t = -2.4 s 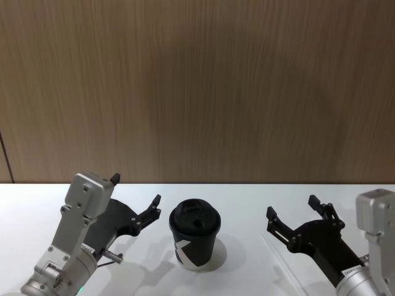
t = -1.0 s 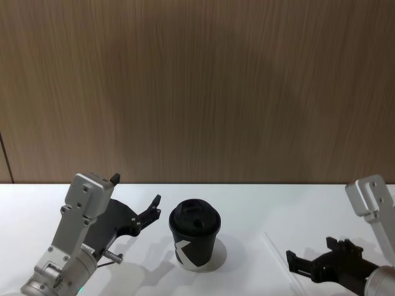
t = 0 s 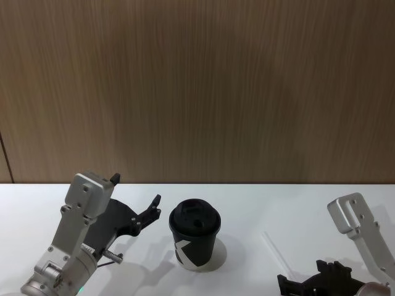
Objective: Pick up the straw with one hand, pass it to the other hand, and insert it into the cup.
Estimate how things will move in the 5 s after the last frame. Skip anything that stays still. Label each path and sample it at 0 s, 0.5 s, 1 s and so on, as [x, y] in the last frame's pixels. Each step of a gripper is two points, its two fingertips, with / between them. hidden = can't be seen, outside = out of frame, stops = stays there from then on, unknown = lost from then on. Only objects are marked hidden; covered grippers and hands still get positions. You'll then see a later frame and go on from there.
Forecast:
white straw: [293, 276] [293, 276] [293, 276] [293, 276] [293, 276] [293, 276] [293, 276] [294, 276] [296, 277] [298, 261] [288, 224]
robot's right gripper: [281, 278]/[319, 263] [278, 278]/[315, 264] [278, 279]/[315, 266] [280, 281]/[317, 269] [279, 283]/[316, 270] [281, 285]/[313, 272] [290, 280]/[305, 274] [300, 279]/[302, 278] [302, 283]/[303, 282] [304, 264]/[305, 264] [300, 223]/[301, 222]

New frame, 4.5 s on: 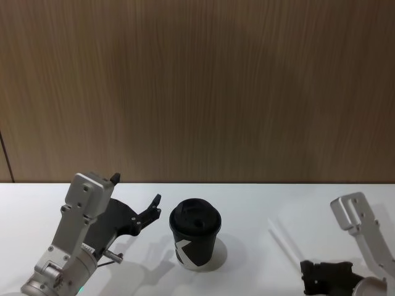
white straw: [298, 261] [288, 224] [278, 187] [255, 173] [237, 170] [231, 174] [227, 178] [223, 183] [220, 188] [216, 193] [213, 198]
robot's left gripper: [118, 175]/[157, 196] [119, 174]/[158, 196] [131, 155]/[169, 179] [142, 137]/[180, 162] [153, 134]/[187, 157] [161, 140]/[190, 159] [168, 150]/[193, 167] [179, 157]/[202, 173] [189, 159]/[212, 174] [198, 158]/[219, 173] [202, 157]/[219, 168]
robot's right gripper: [304, 264]/[305, 264] [300, 223]/[301, 222] [284, 191]/[285, 191] [262, 176]/[263, 176] [247, 181]/[248, 180] [243, 184]/[244, 184] [242, 184]/[243, 183] [237, 191]/[238, 190] [231, 201]/[232, 200] [227, 207]/[227, 206] [224, 209]/[225, 208]

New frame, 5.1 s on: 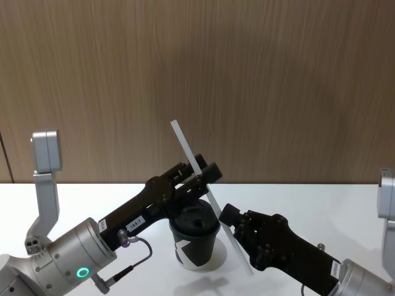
white straw: [212, 198] [211, 198] [209, 198] [202, 197] [188, 180] [164, 152] [154, 141] [162, 144] [170, 147] [183, 154] [190, 161]
robot's left gripper: [203, 157]/[217, 166] [201, 159]/[205, 161] [197, 162]/[198, 163] [193, 163]/[193, 164] [181, 149]/[182, 150] [158, 121]/[159, 122] [151, 113]/[152, 114] [155, 117]/[156, 118] [169, 121]/[170, 122] [185, 128]/[187, 129] [192, 136]/[193, 136]
robot's right gripper: [224, 209]/[225, 208] [224, 208]/[225, 207] [223, 208]/[224, 208] [216, 211]/[224, 203] [211, 219]/[229, 199] [211, 227]/[234, 202] [211, 232]/[234, 206] stops

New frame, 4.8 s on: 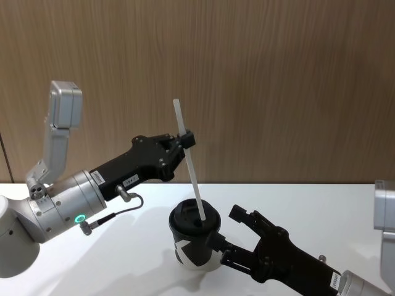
white straw: [189, 160] [191, 163] [188, 162] [186, 162] [187, 164] [188, 165] [188, 168] [188, 171] [189, 176] [189, 179] [192, 197]
robot's left gripper: [191, 134]/[192, 134] [192, 137]/[193, 138] [190, 136]/[191, 137] [188, 136]/[189, 137] [188, 137]/[189, 138] [190, 140]/[191, 141] [189, 143]/[190, 144] [190, 146]/[191, 147] [191, 151]/[192, 152] [191, 155]/[192, 156] [188, 155]/[198, 161]

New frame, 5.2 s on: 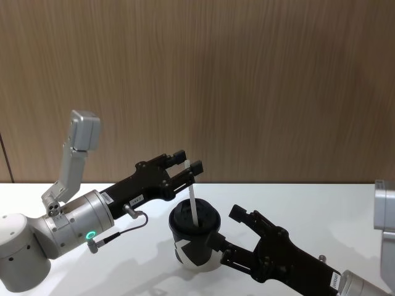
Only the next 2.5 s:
robot's left gripper: [185, 153]/[199, 162] [173, 141]/[200, 157] [169, 130]/[198, 147] [168, 125]/[197, 143] stops

